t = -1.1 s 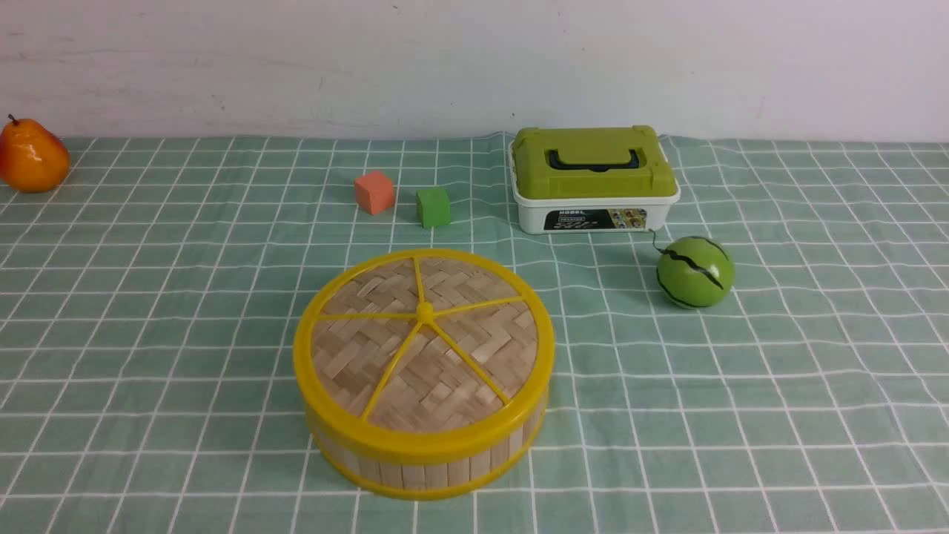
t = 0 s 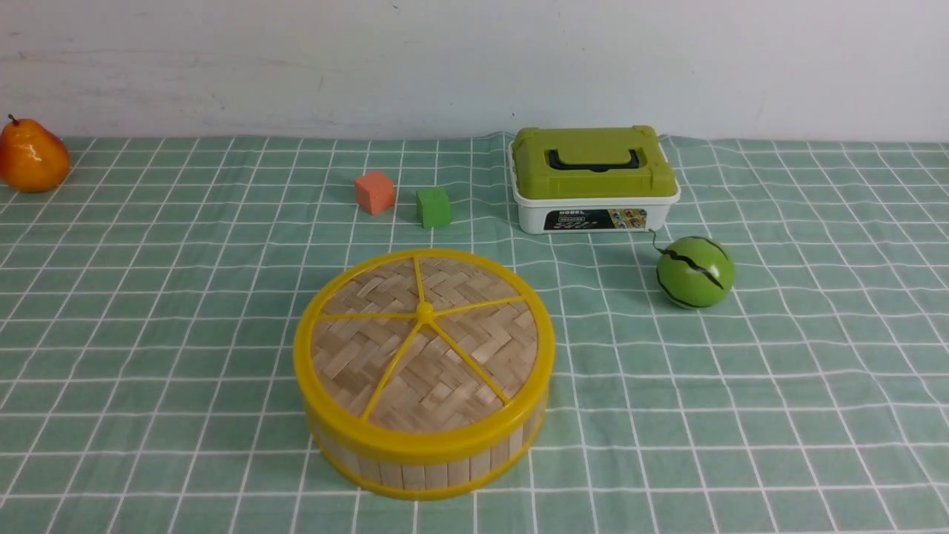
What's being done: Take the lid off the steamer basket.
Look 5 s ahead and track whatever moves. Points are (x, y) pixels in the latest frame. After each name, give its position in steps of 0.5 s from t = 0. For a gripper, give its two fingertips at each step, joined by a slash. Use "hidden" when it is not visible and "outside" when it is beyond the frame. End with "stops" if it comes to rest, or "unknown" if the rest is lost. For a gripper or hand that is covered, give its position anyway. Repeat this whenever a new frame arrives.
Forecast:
yellow-rimmed woven steamer lid: (424, 350) (424, 350) (424, 350) (424, 350) (424, 350) (424, 350) (424, 350) (425, 351) (486, 366) (601, 392) (715, 418)
robot's right gripper: outside outside outside outside outside (603, 271)/(605, 268) (409, 296)/(441, 269) (409, 321)/(428, 305) (453, 250)/(461, 242) (743, 286)/(753, 280) (716, 377)/(727, 373)

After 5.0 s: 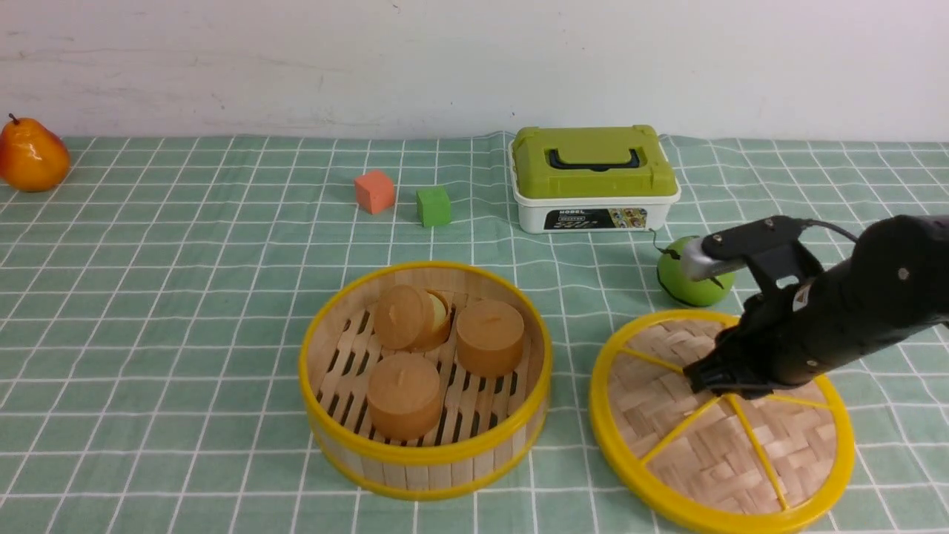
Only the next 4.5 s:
robot's right gripper: (712, 381)/(725, 376) (776, 247)/(807, 236) outside outside outside outside stops

